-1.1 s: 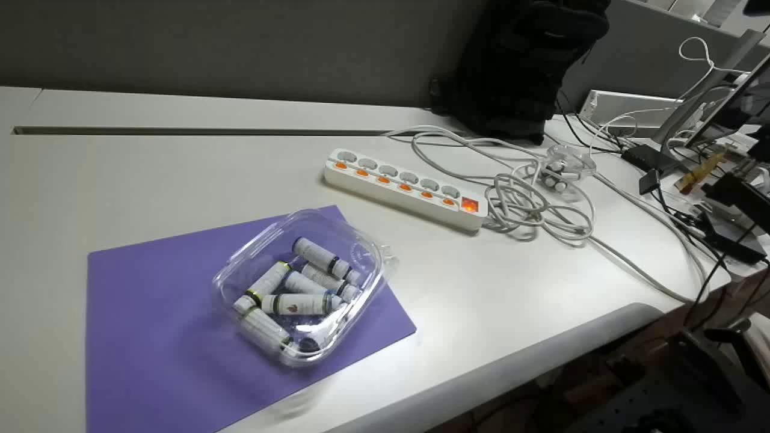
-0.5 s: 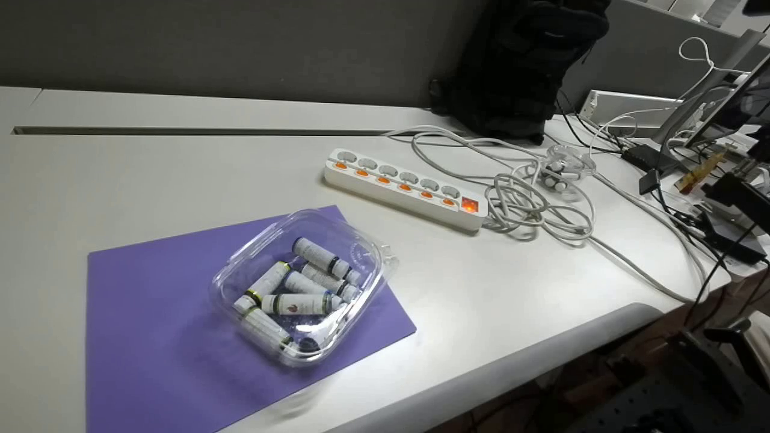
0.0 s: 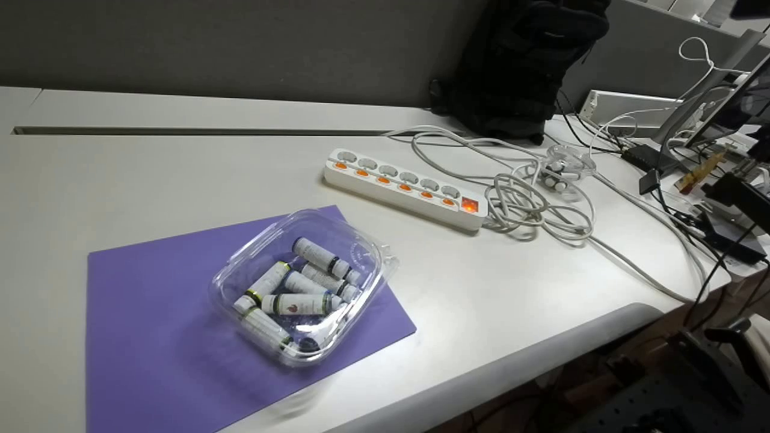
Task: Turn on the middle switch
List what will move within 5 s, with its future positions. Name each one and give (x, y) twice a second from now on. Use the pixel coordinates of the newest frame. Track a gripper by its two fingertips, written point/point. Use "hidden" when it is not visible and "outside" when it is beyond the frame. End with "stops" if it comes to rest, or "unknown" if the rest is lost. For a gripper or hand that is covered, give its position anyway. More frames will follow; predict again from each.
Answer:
black two-finger gripper: outside (529, 101)/(597, 117) (475, 133)/(535, 146) (440, 148)/(494, 158) (430, 149)/(479, 159) (419, 159)/(453, 166) (408, 174)/(422, 176) (406, 181)/(411, 182) (408, 184)/(413, 186) (404, 184)/(409, 185) (398, 182)/(403, 183)

